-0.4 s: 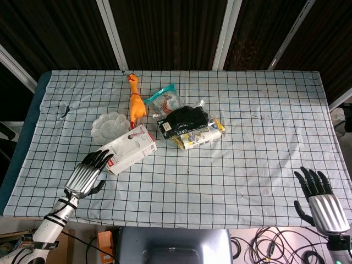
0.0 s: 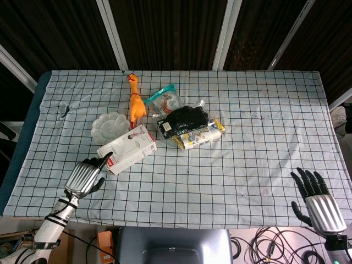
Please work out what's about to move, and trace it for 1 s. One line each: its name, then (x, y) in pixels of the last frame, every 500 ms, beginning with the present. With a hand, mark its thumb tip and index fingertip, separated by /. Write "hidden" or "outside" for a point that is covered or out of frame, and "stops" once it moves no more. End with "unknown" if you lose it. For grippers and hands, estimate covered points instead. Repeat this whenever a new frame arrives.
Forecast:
right robot hand: (293, 202)/(291, 173) (288, 205)/(284, 176) (286, 207)/(282, 178)

